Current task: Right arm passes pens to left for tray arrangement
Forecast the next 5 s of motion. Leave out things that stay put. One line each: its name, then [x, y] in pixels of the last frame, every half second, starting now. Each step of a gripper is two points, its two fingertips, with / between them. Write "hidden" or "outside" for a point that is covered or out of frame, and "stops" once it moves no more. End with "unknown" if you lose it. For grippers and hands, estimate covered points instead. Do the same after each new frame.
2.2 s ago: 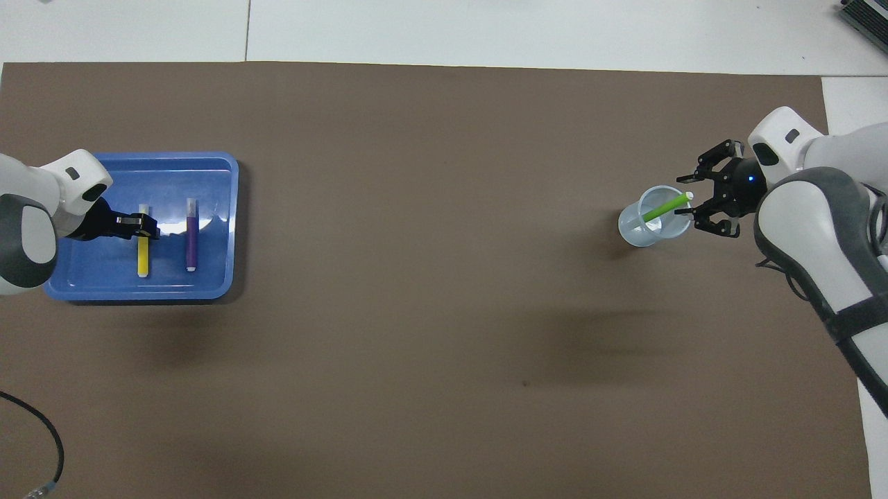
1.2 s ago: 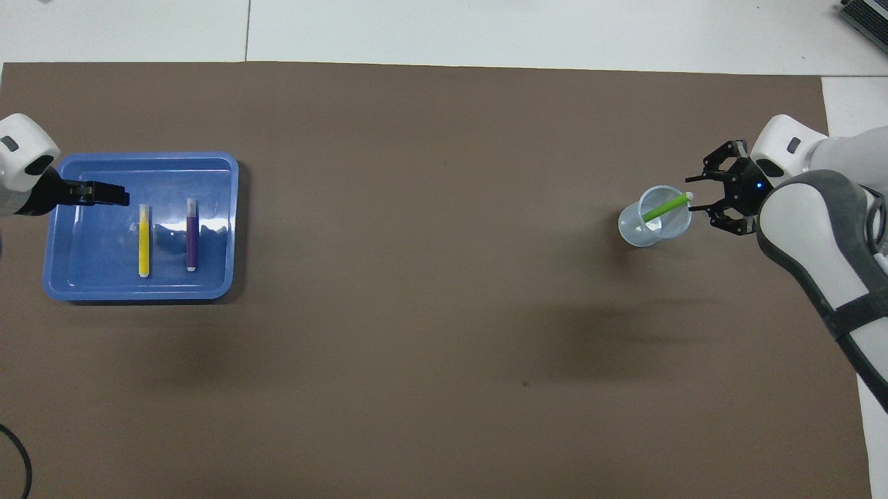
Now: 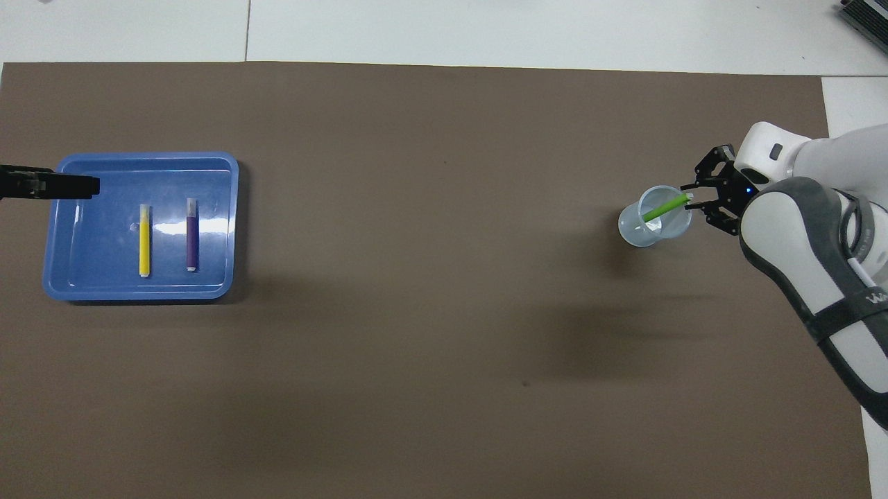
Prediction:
green pen: [666, 208] [666, 208] [667, 208] [668, 208] [674, 205] [696, 205] [723, 206] [757, 188] [755, 187] [738, 213] [707, 236]
robot's left gripper: [90, 183]/[22, 177] [98, 200]/[34, 194] [113, 215]/[53, 229] [136, 212]/[81, 242] [162, 212]/[119, 257] [181, 230]/[146, 286] [195, 245]/[165, 307] [211, 237]/[190, 306] [209, 231]/[188, 302] [215, 218]/[198, 288] [241, 195]/[233, 264]
robot's right gripper: [684, 188]/[688, 205] [684, 192]/[686, 201] [684, 192]/[686, 201] [687, 191]/[689, 200] [696, 186]/[698, 196] [719, 190]/[722, 200] [755, 185]/[758, 196] [794, 168]/[796, 180] [797, 168]/[796, 181] [788, 201]/[782, 212] [753, 233]/[744, 242]

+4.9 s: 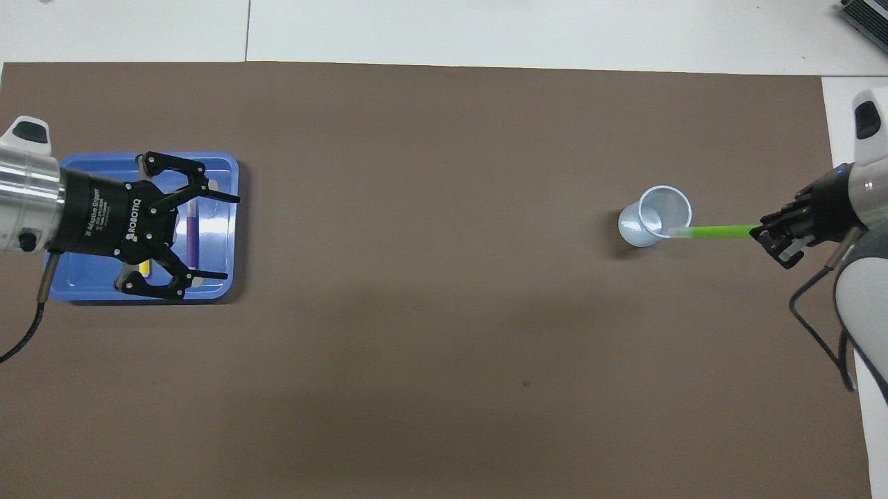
green pen: [719, 231] [671, 251] [576, 271] [533, 257] [486, 267] [470, 262] [471, 257] [456, 259] [439, 259] [430, 263] [405, 267]
robot's left gripper: [233, 201]/[222, 271] [261, 179]/[259, 248] [286, 175]/[288, 243] [388, 180]/[397, 247] [392, 186]/[401, 252] [413, 216]/[416, 278] [413, 219]/[414, 282] [435, 231]/[436, 289] [437, 237]/[438, 278] [438, 251]/[438, 264] [433, 255]/[432, 268]
robot's right gripper: [765, 226]/[756, 235] [716, 249]/[707, 256] [612, 279]/[600, 281] [564, 268]/[551, 270] [520, 281]/[508, 284] [510, 265]/[499, 271] [509, 260]/[498, 266] [491, 265]/[479, 269] [467, 269]/[455, 272] stops

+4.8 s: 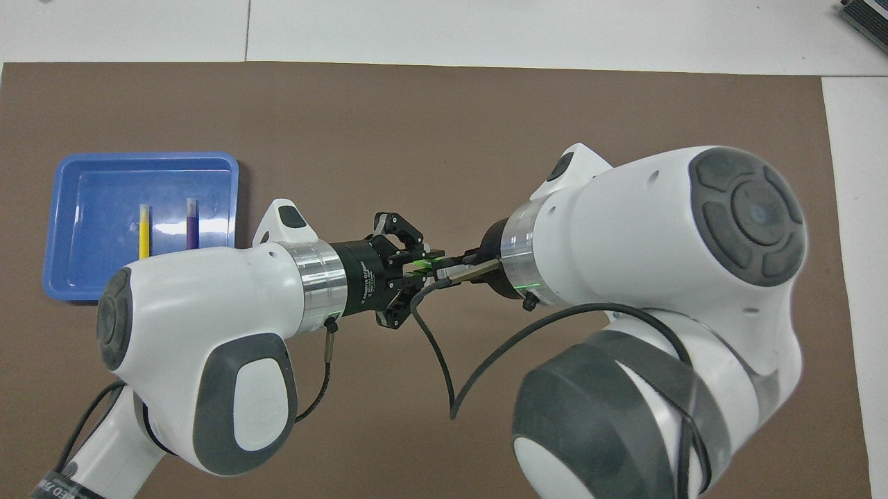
green pen: [427, 263] [370, 273] [294, 284] [192, 281] [100, 269] [58, 253] [47, 233] [70, 229] [83, 232] stops
robot's left gripper: [437, 252]/[437, 265] [389, 256]/[388, 269] [307, 275]/[301, 286] [198, 278]/[189, 283] [105, 270]/[94, 271] [65, 257]/[55, 257] [47, 230]/[36, 228] [81, 234]/[71, 233] [88, 236]/[78, 236] stops
robot's right gripper: [466, 267]/[454, 270] [508, 260]/[462, 267] [580, 261]/[511, 269] [663, 267]/[592, 267] [742, 256]/[669, 246] [807, 260]/[730, 242] [820, 260]/[744, 242] [826, 258]/[744, 251] [838, 266]/[754, 263] [824, 310]/[742, 308] [827, 306]/[749, 301]

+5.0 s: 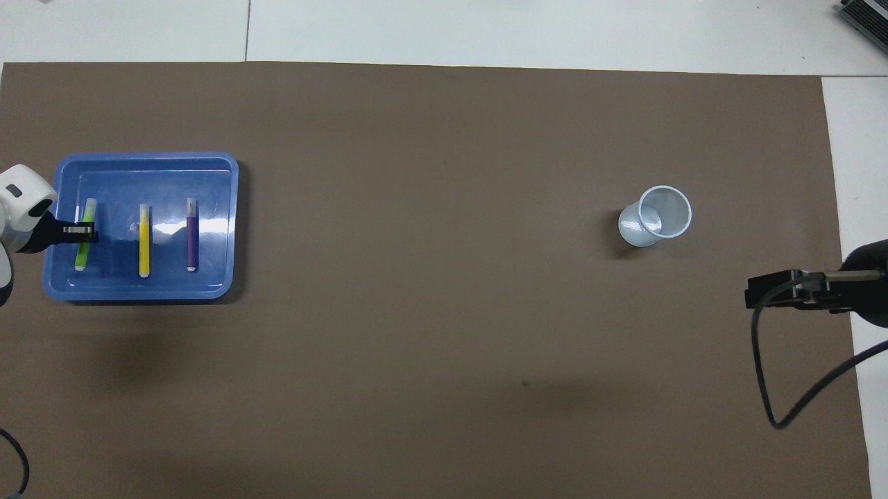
robot's left gripper: [91, 236]/[81, 236] [101, 236]/[74, 237] [102, 231]/[61, 233] [83, 201]/[28, 202] [50, 175]/outside [42, 220]/outside [54, 248]/outside [69, 254]/outside [70, 256]/outside [69, 257]/outside [78, 257]/outside
robot's right gripper: [829, 305]/[750, 300] [838, 263]/[761, 259] [820, 250]/[747, 246] [803, 260]/[737, 257] [798, 266]/[734, 262] [823, 258]/[753, 254] [811, 255]/[744, 251] [840, 252]/[767, 248] [860, 264]/[783, 259] stops

